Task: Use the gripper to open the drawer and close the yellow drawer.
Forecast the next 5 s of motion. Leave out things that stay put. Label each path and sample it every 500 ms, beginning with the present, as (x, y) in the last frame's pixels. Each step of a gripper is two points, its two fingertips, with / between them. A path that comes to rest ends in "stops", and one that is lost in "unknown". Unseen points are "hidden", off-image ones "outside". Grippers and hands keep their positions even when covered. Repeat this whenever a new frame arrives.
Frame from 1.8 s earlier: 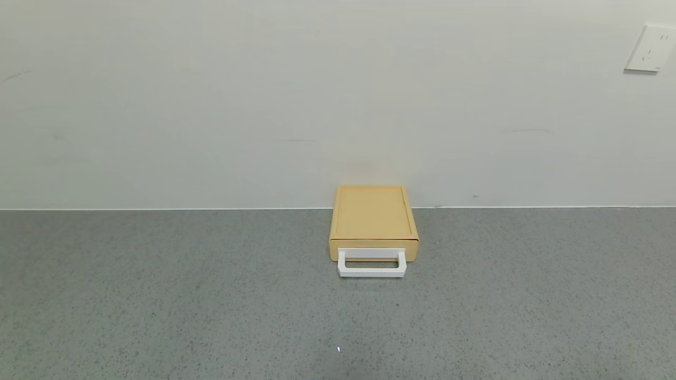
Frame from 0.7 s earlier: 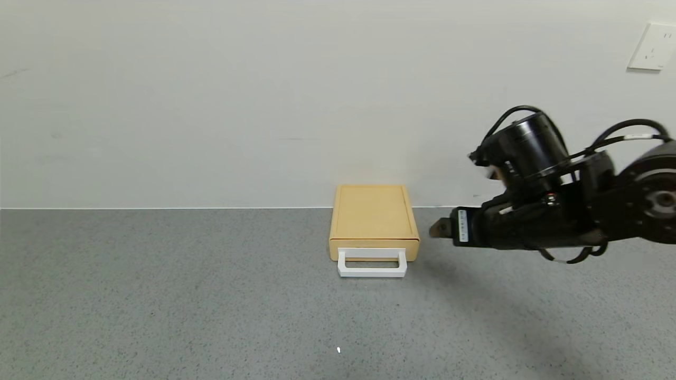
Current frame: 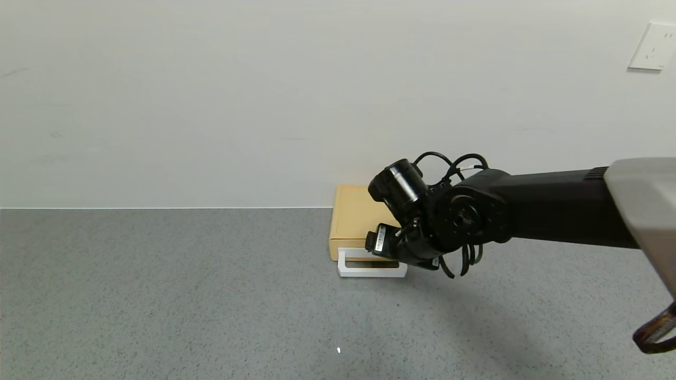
yellow drawer with white handle: (373, 231) (373, 231) (373, 231) (373, 231) (373, 231) (373, 231) (373, 232) (373, 235) (374, 237) (374, 243) (375, 250)
robot's right gripper: (372, 250)/(420, 261) (356, 257)/(402, 269) (352, 264)/(396, 275) (353, 265)/(397, 278) (352, 264)/(396, 278) (356, 263)/(399, 280) (357, 266)/(399, 282) (355, 271)/(397, 287) (357, 278)/(400, 293) (359, 286)/(403, 301) (359, 296)/(406, 311)

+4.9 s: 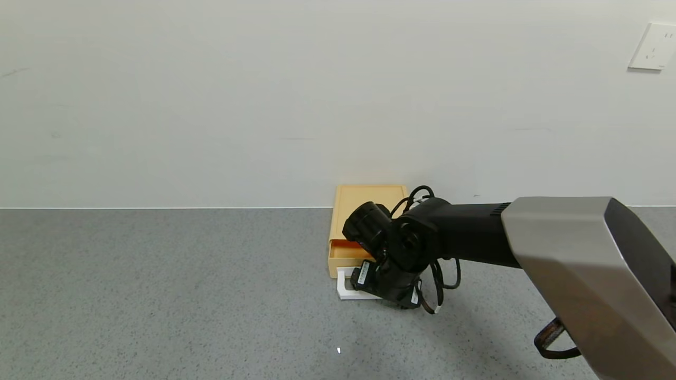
yellow drawer with white handle: (375, 248) (375, 256) (375, 264) (375, 274) (376, 284) (376, 289) (376, 292) stops
robot's right gripper: (358, 295)/(404, 310) (362, 305)/(411, 319) (360, 318)/(411, 331) (359, 331)/(412, 342) (360, 342)/(415, 353) (358, 350)/(415, 360) (356, 352)/(414, 361) (353, 351)/(411, 366) (354, 351)/(411, 368) (356, 345)/(412, 366) (356, 339)/(412, 362)

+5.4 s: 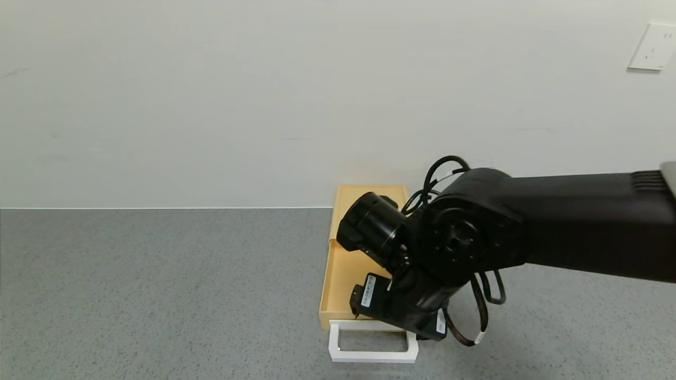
robot's right gripper: (359, 319)/(419, 339) (392, 277)/(454, 287) (446, 253)/(495, 253) (473, 248)/(520, 246) (477, 255)/(522, 249) (472, 260)/(515, 247) (435, 311)/(474, 276) (388, 353)/(429, 307) (361, 377)/(403, 328) outside/(398, 339) outside/(399, 337)

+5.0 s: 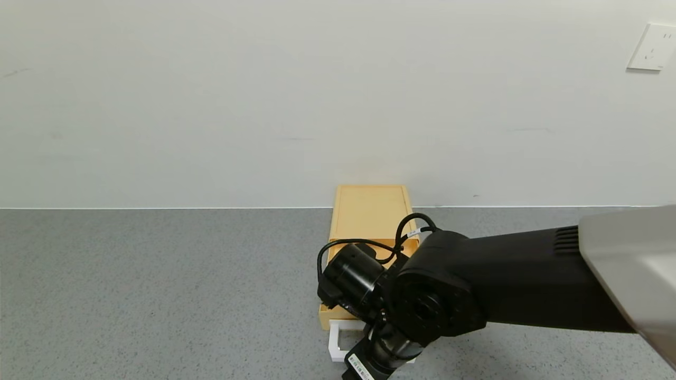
yellow drawer with white handle: (375, 294) (375, 294) (375, 294) (375, 294) (375, 289) (375, 279) (374, 267) (374, 255) (374, 246) (373, 238) (373, 230)
robot's right gripper: outside/(399, 337) (354, 378)/(399, 338) (357, 374)/(401, 334) (354, 368)/(398, 331) (355, 359)/(398, 324) (356, 344)/(398, 311) (357, 325)/(398, 296) (355, 311)/(395, 286) (353, 297)/(393, 275) (350, 284)/(389, 265) (350, 277)/(389, 260)

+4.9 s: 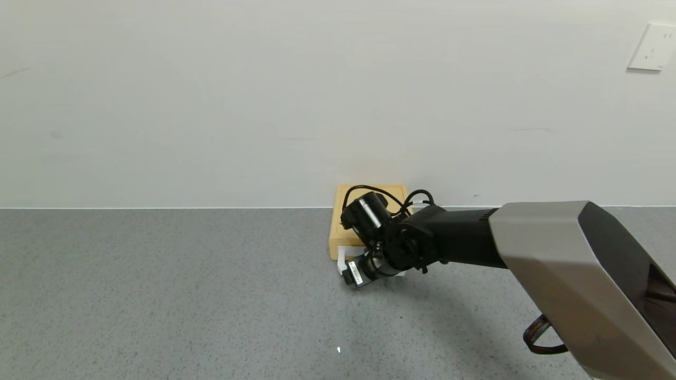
robot's right gripper: (350, 277)/(389, 260) (350, 279)/(389, 262) (350, 280)/(389, 263) (349, 281)/(388, 263) (352, 284)/(389, 262) (354, 282)/(391, 259) (356, 275)/(393, 250) (365, 250)/(406, 223) (442, 214)/(493, 189) (623, 200)/outside outside

